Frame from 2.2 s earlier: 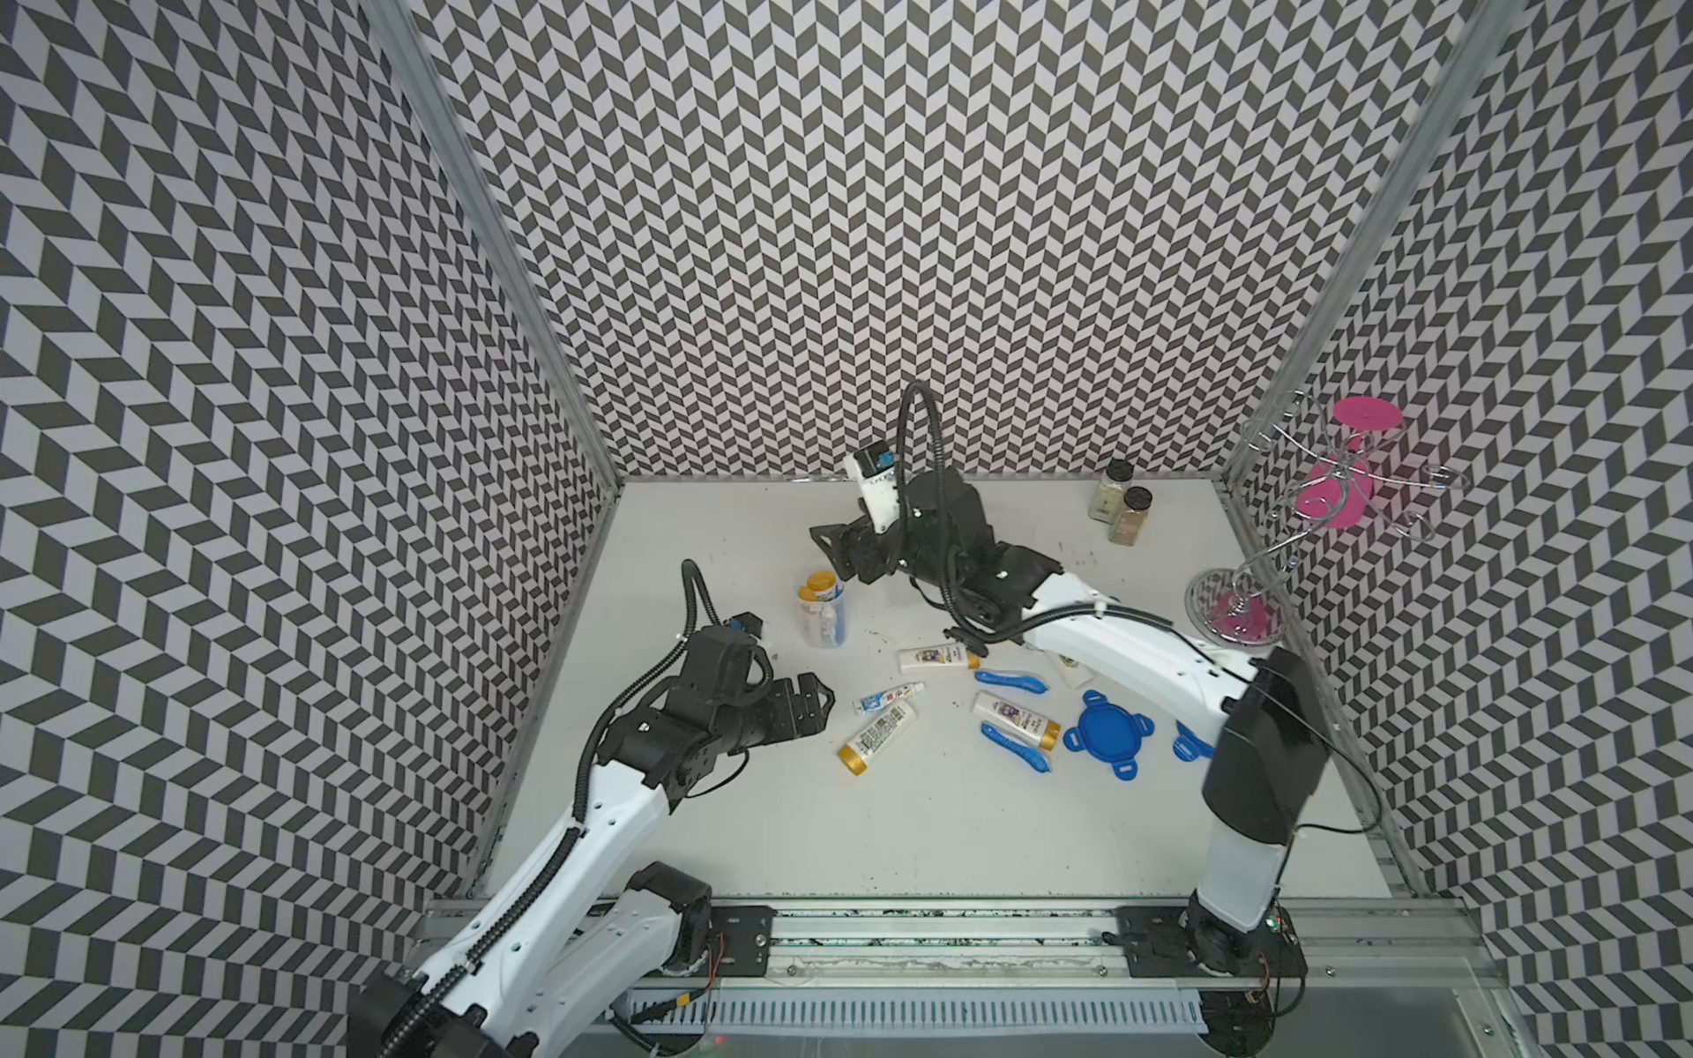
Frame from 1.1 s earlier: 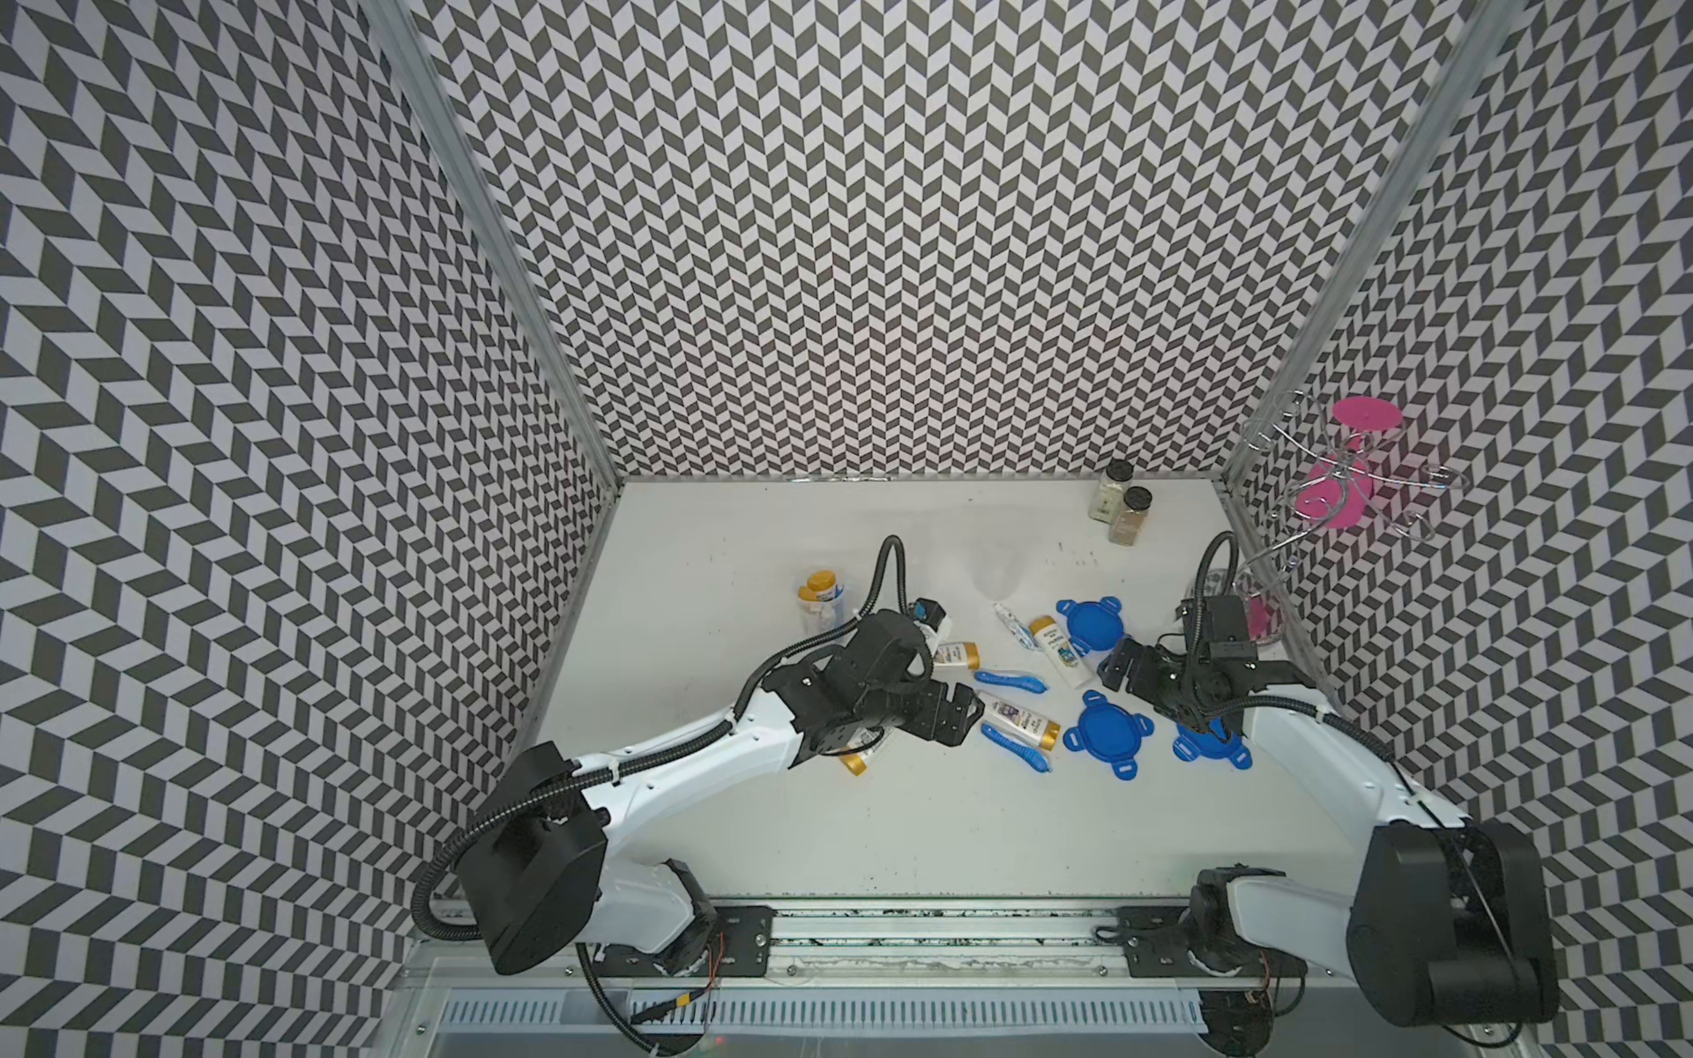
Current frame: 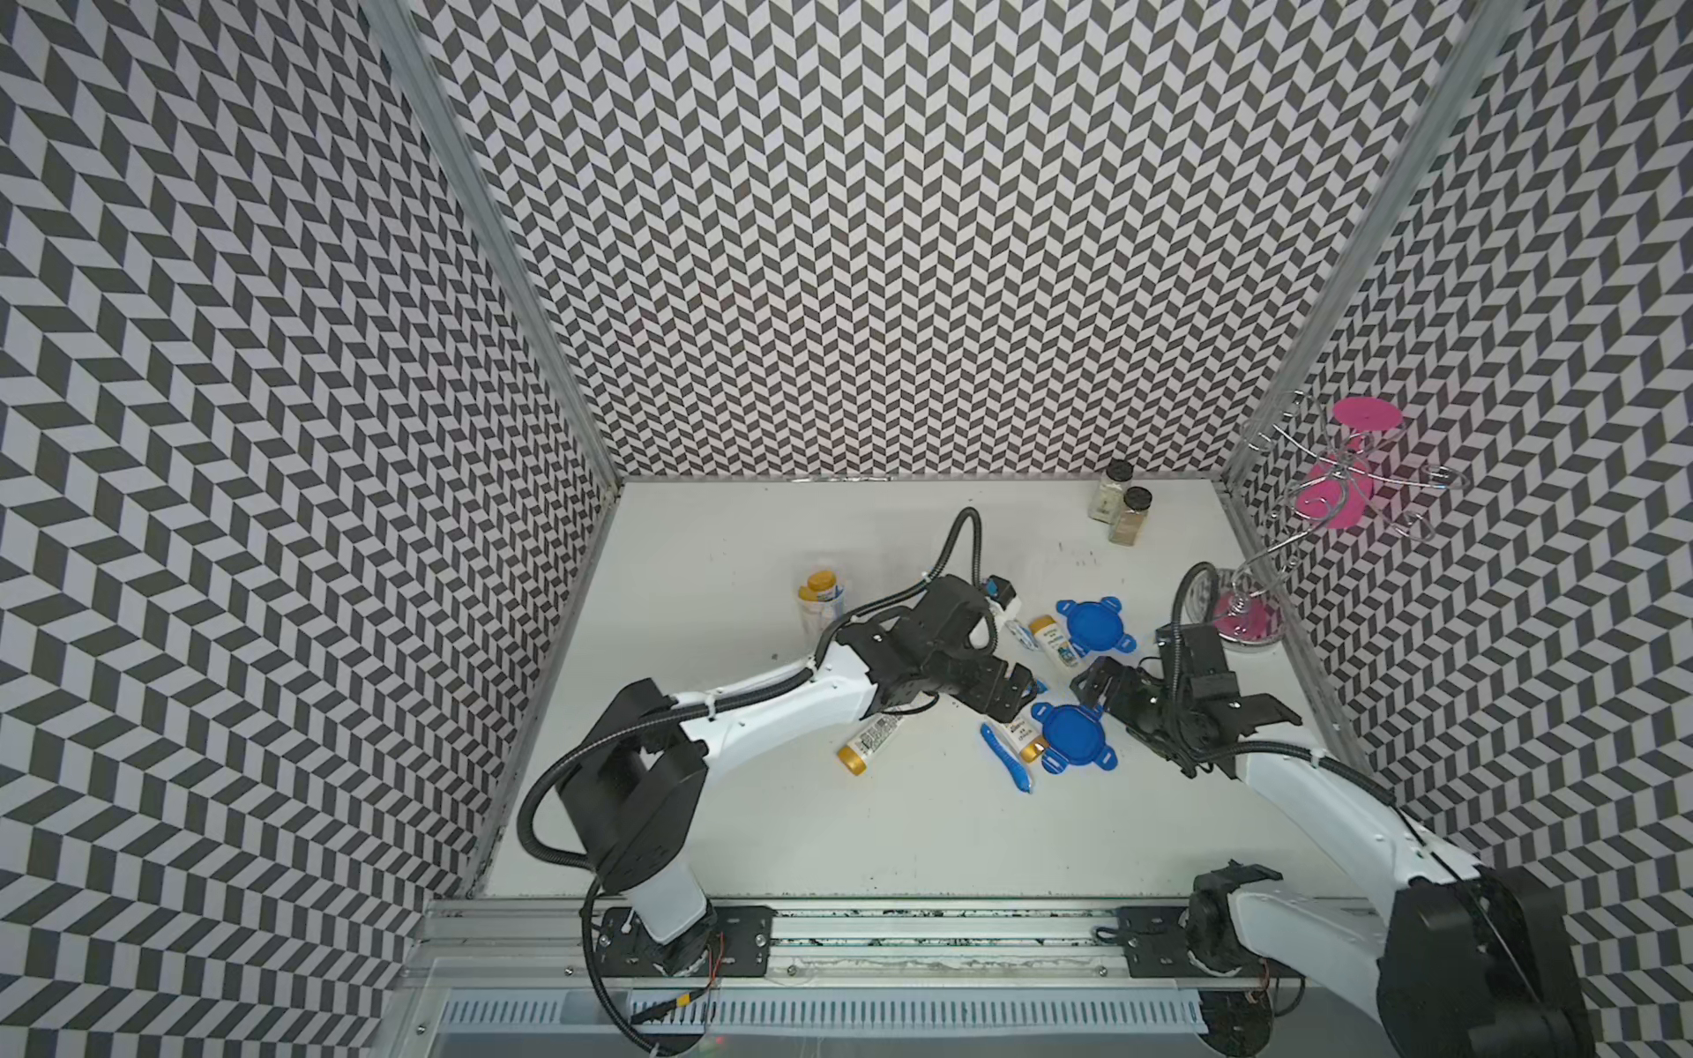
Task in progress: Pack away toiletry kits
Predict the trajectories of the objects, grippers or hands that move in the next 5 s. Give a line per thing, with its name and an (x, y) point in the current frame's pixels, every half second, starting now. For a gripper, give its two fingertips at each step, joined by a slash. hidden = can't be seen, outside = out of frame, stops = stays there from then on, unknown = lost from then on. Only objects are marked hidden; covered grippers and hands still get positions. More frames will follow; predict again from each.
blue clip lid: (1074, 735) (1079, 738) (1079, 738) (1090, 749) hidden hidden (1050, 738) (1048, 738) (1058, 746) (1047, 718) (983, 614)
blue folding toothbrush: (1005, 756) (1008, 759) (979, 775) (979, 775) (979, 775) (972, 778) (955, 786) stops
white tube with orange cap: (1011, 727) (1011, 727) (1000, 725) (1000, 725) hidden hidden (942, 712) (942, 712) hidden hidden (936, 712)
robot's left gripper: (982, 663)/(1036, 693) (1050, 709)/(1104, 736) (1036, 715)/(1101, 737) (1059, 714)/(1125, 737) (1055, 716)/(1117, 750) (991, 712)/(1044, 741) (1005, 700)/(1061, 742) (1021, 700)/(1073, 746) (1024, 712)/(1075, 761) (1023, 714)/(1057, 746) (928, 578)/(980, 601)
robot's right gripper: (1076, 684)/(1130, 721) (1195, 593)/(1242, 644) (1207, 586)/(1256, 636) (1220, 567)/(1273, 616) (1218, 567)/(1269, 615) (1203, 562)/(1255, 607) (1180, 584)/(1238, 622) (1204, 581)/(1270, 622) (1211, 581)/(1279, 623) (1214, 573)/(1282, 614) (1185, 563)/(1249, 599)

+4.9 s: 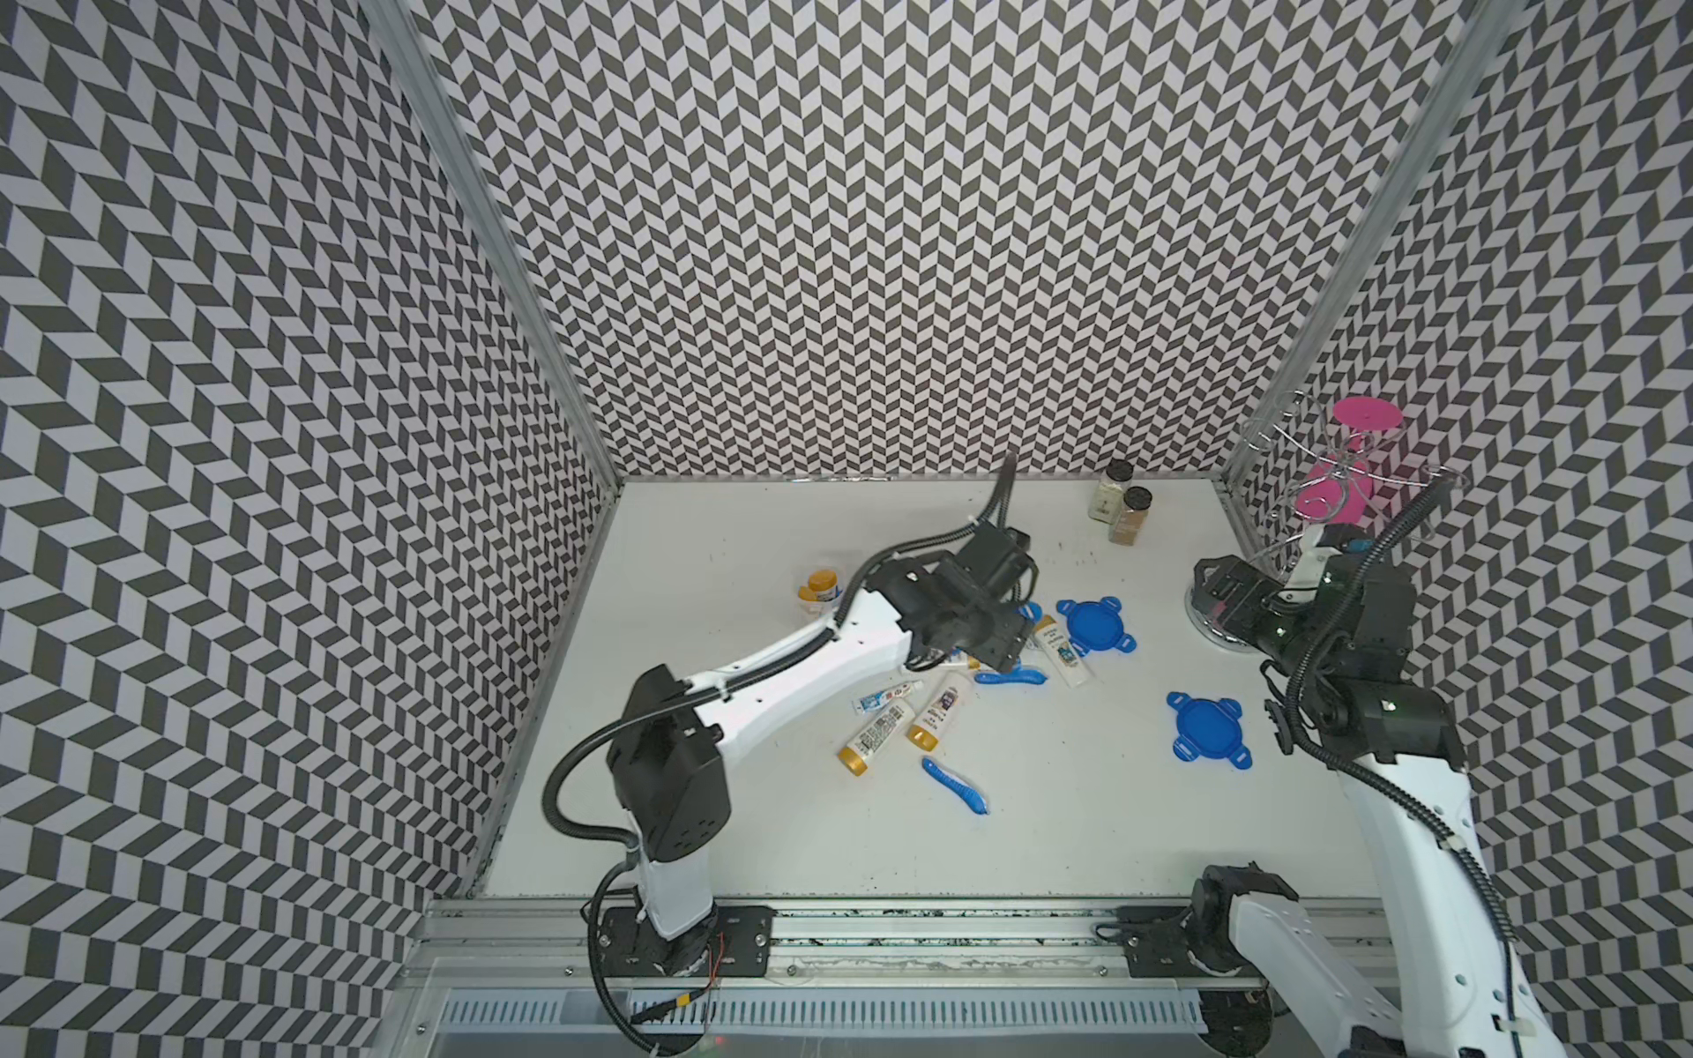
blue clip lid: (1003, 619) (904, 594) (825, 575) stops
robot's left gripper: (964, 611)/(1013, 638) (793, 533)/(847, 538) (795, 563)/(847, 563) (790, 576)/(843, 570) (796, 589)/(847, 571) (794, 590)/(843, 569) (791, 581)/(841, 562) (797, 586)/(847, 569) (791, 592)/(852, 569) (783, 579)/(848, 555) (737, 557)/(796, 540)
robot's right gripper: (1198, 566)/(1263, 604) (1055, 562)/(1119, 575) (994, 552)/(1059, 550) (989, 549)/(1055, 540) (1007, 542)/(1075, 528) (1011, 544)/(1080, 526) (1011, 544)/(1080, 526) (1013, 543)/(1083, 524) (1013, 543)/(1084, 524) (1014, 548)/(1084, 529) (897, 570)/(949, 553)

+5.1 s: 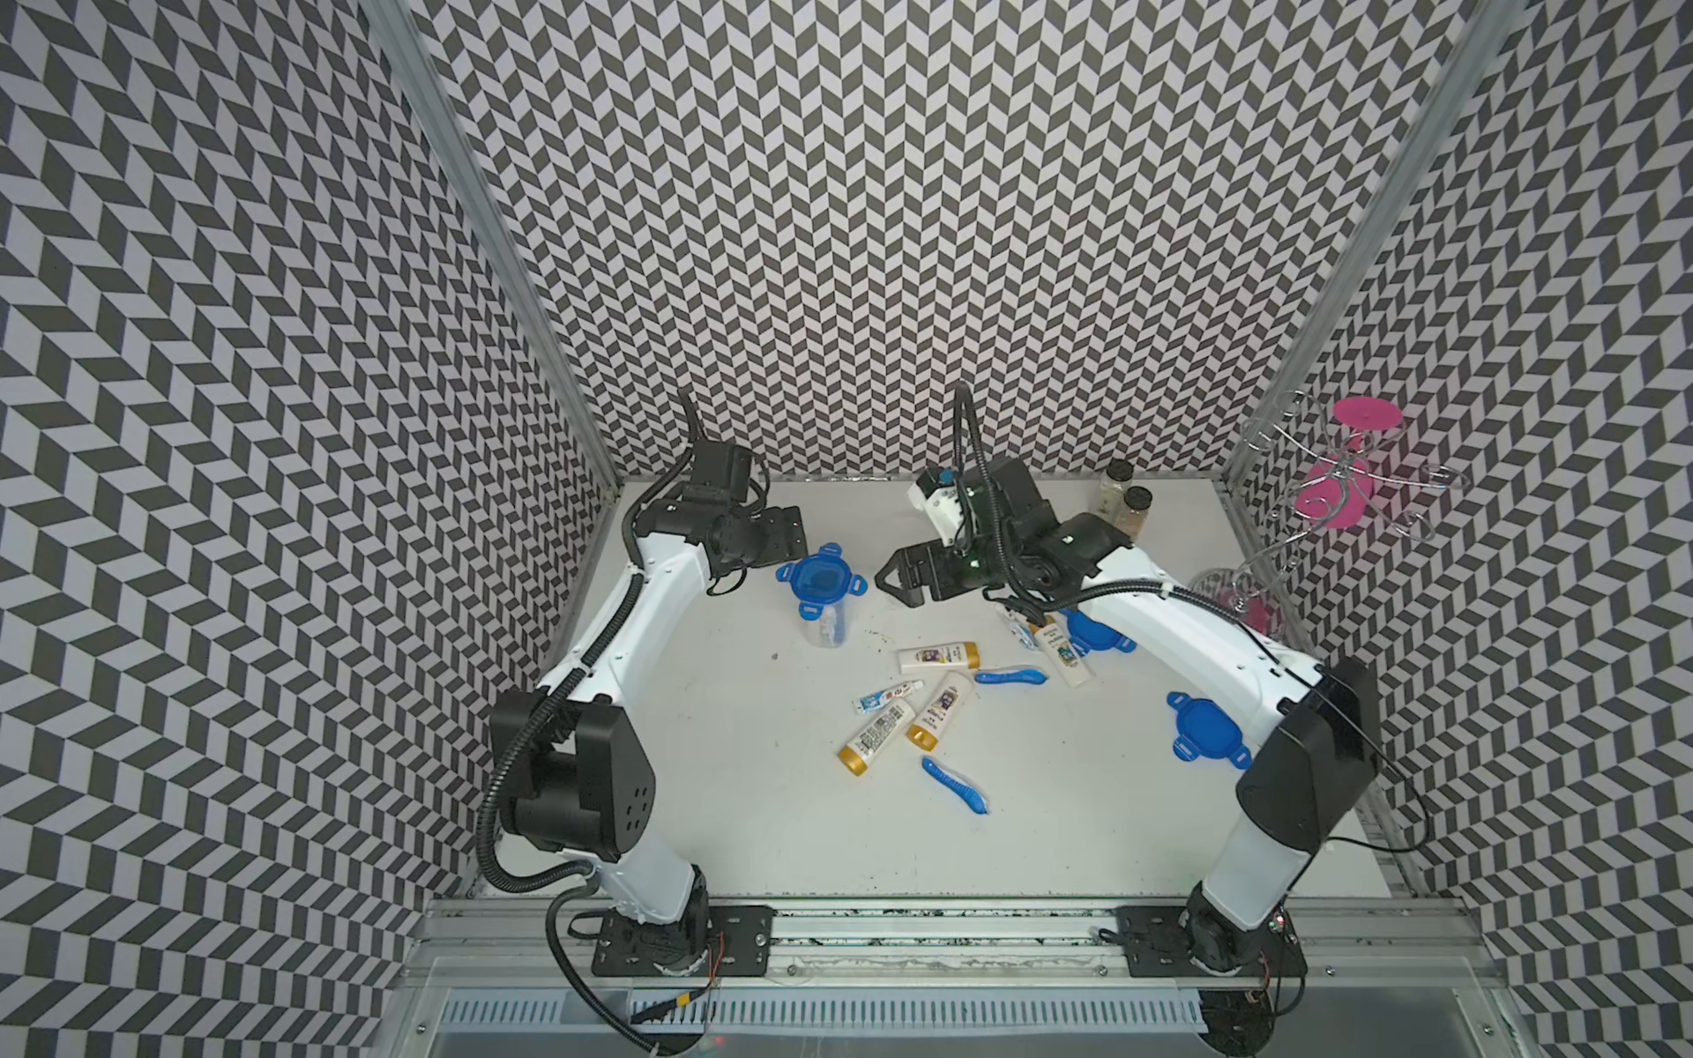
robot's left gripper: (748, 552)/(804, 539) (768, 542)/(808, 540) (790, 550)/(828, 551) (786, 561)/(827, 564) (786, 563)/(827, 566) (792, 568)/(832, 567) (795, 571)/(833, 569) (797, 574)/(833, 572) (799, 578)/(833, 574) (804, 594)/(834, 587) (814, 602)/(841, 591)
robot's right gripper: (880, 579)/(929, 565) (844, 578)/(880, 569) (857, 574)/(883, 568) (852, 580)/(873, 575) (849, 585)/(865, 582) (844, 585)/(862, 581) (867, 595)/(878, 591) (856, 596)/(866, 593) (860, 604)/(870, 601) (860, 604)/(870, 602) (870, 610)/(888, 606)

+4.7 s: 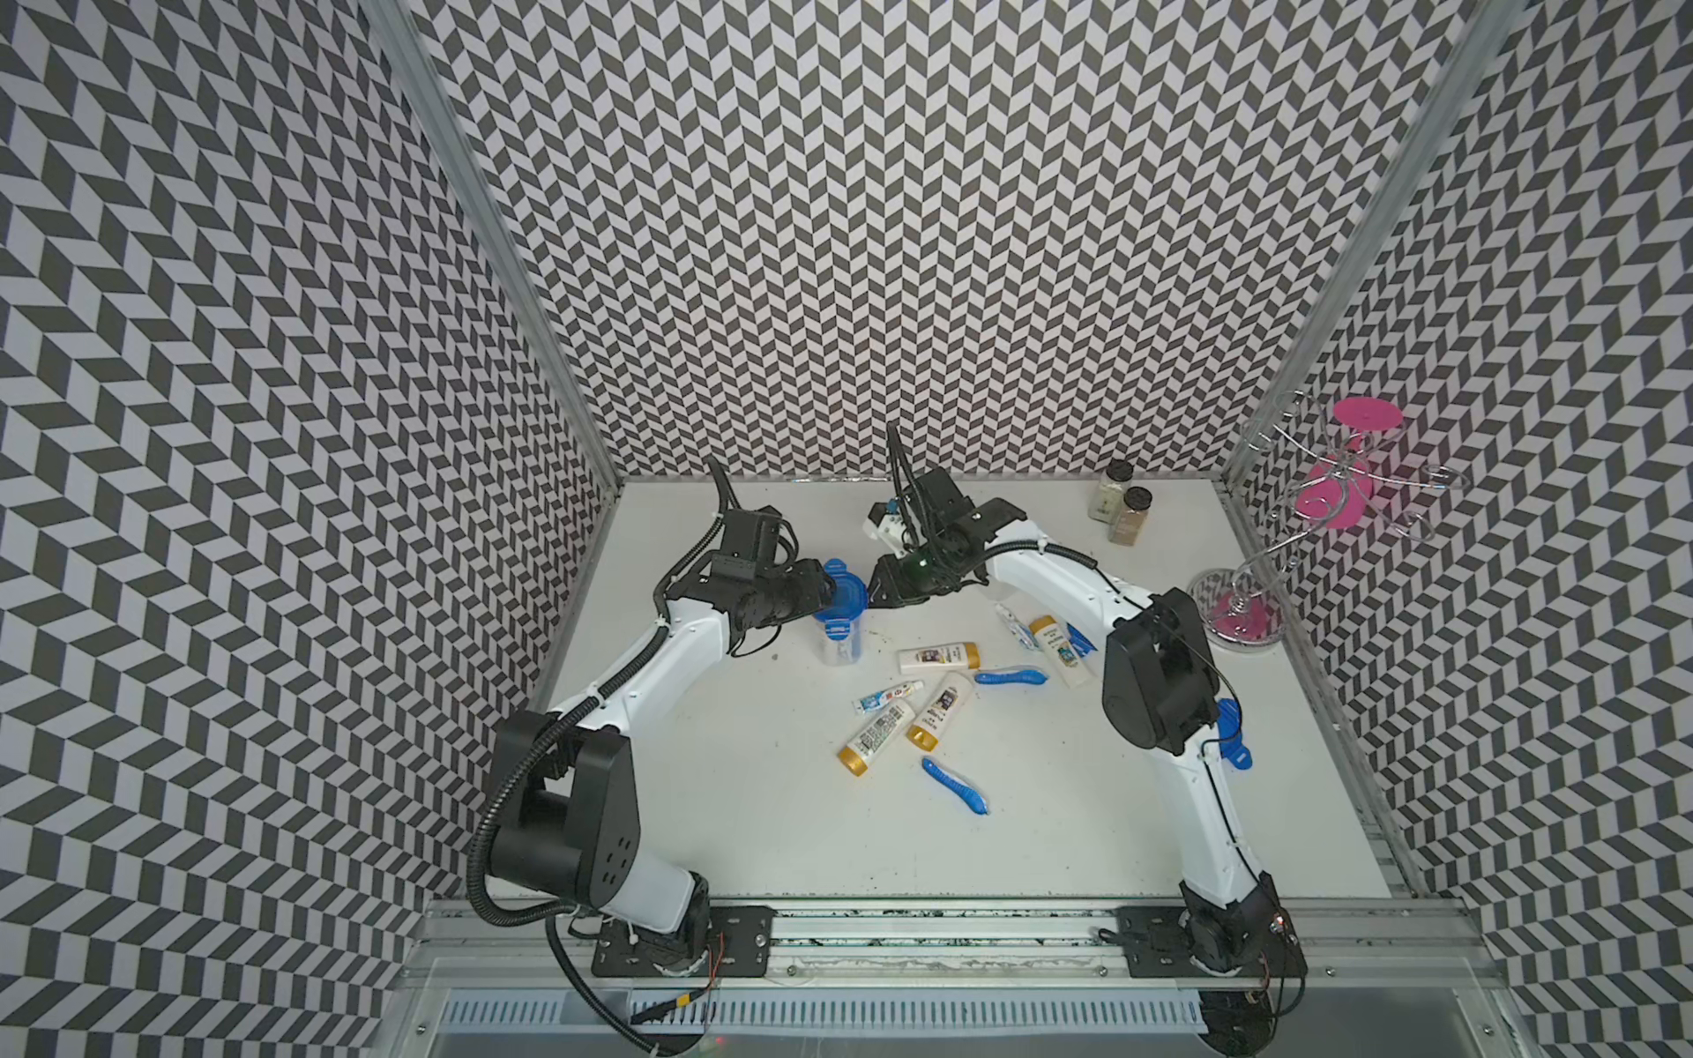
robot's left gripper: (809, 598)/(837, 589) (817, 604)/(843, 593) (801, 606)/(839, 591) (787, 586)/(817, 576) (783, 602)/(813, 594) (768, 618)/(798, 608) (793, 568)/(826, 562) (816, 572)/(848, 570) (825, 584)/(858, 581) stops
robot's right gripper: (862, 603)/(872, 601) (880, 609)/(903, 604) (878, 598)/(901, 589) (883, 611)/(899, 604) (877, 611)/(893, 605) (867, 584)/(884, 578) (891, 615)/(909, 606) (867, 646)/(882, 638) (864, 636)/(879, 630) stops

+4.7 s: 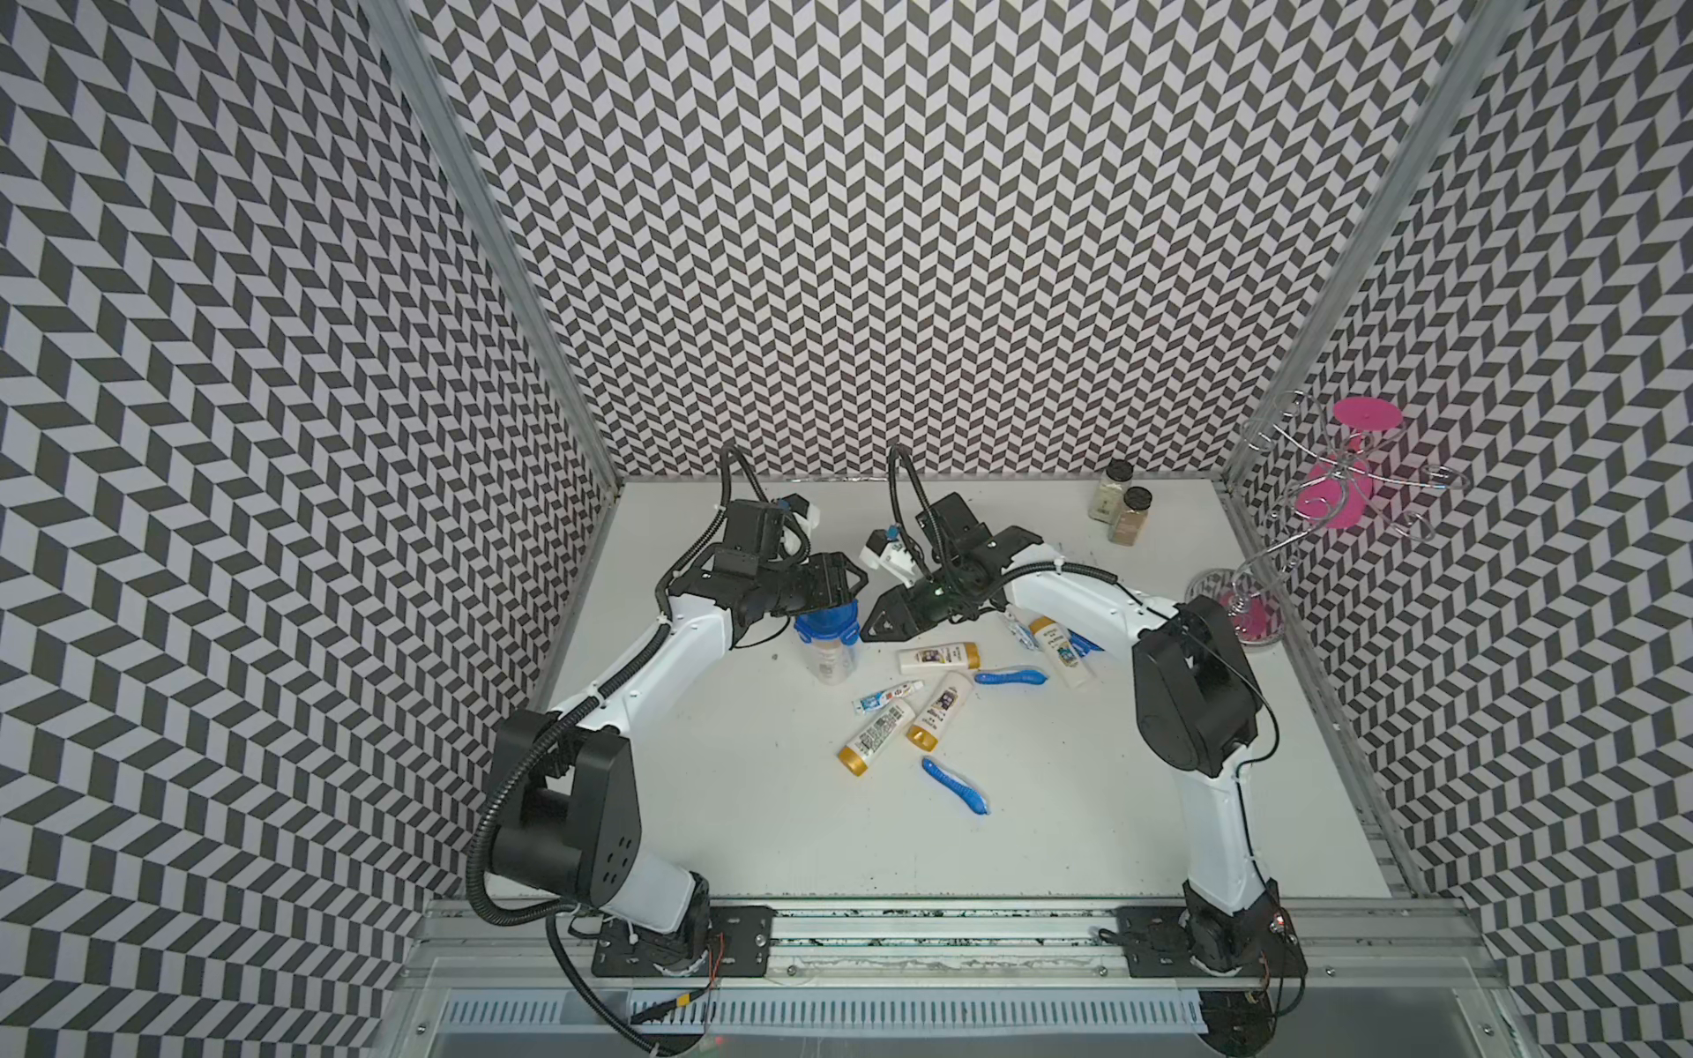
robot's left gripper: (833, 588)/(866, 579) (810, 567)/(845, 560) (815, 572)/(849, 566) (815, 585)/(847, 578) (818, 586)/(847, 575) (822, 588)/(850, 576) (798, 571)/(828, 560) (806, 596)/(835, 584) (808, 606)/(834, 591) (817, 635)/(835, 611) (764, 611)/(793, 587)

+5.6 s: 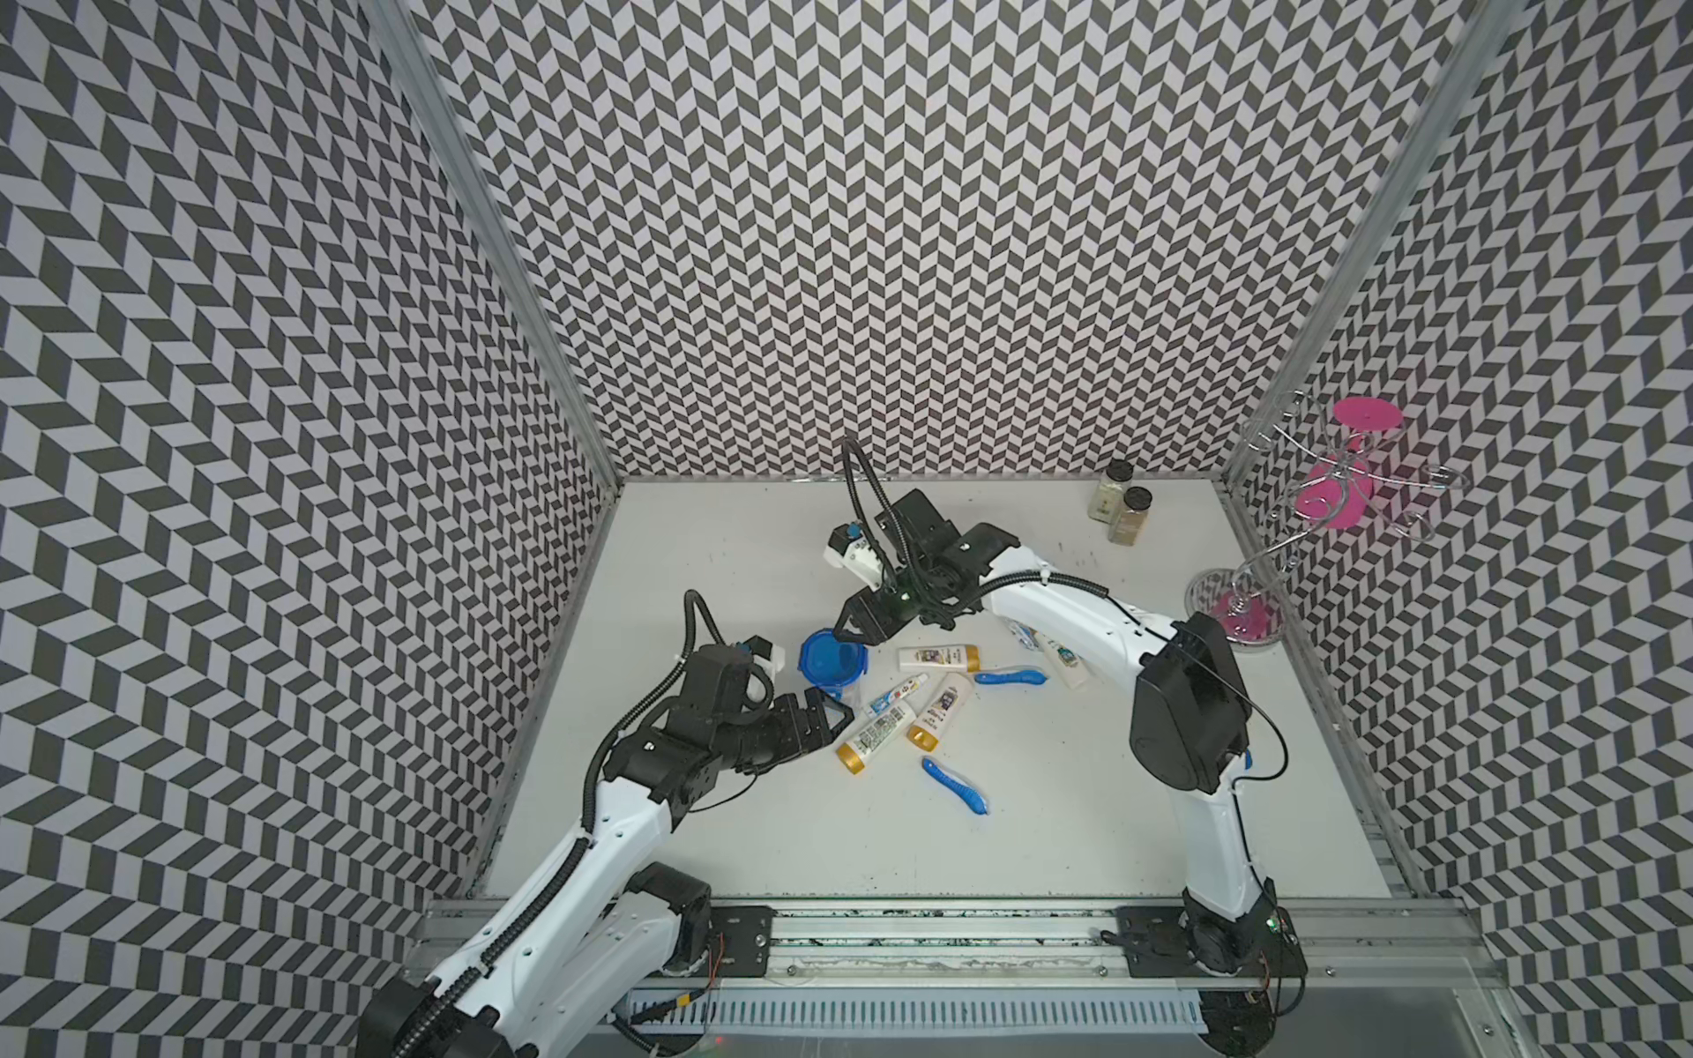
blue clip lid: (833, 661) (833, 661) (833, 661) (833, 663) (837, 668) (836, 674) (833, 681) (833, 682) (757, 600) (726, 563) (717, 550)
clear container holding toiletries: (836, 688) (836, 688) (836, 688) (836, 690) (838, 695) (837, 699) (836, 704) (834, 706) (761, 626) (733, 589) (725, 577)
robot's left gripper: (804, 736)/(851, 714) (786, 738)/(824, 707) (791, 740)/(825, 708) (792, 738)/(823, 704) (764, 718)/(812, 681) (790, 655)/(857, 645) (800, 661)/(869, 670) (800, 678)/(860, 690) (728, 617)/(786, 611) (693, 555)/(751, 545) (672, 532)/(738, 521)
robot's right gripper: (836, 636)/(852, 624) (835, 640)/(851, 626) (835, 640)/(851, 626) (835, 644)/(851, 630) (838, 643)/(857, 625) (884, 632)/(927, 610) (945, 625)/(991, 612) (944, 620)/(988, 608) (942, 578)/(988, 567) stops

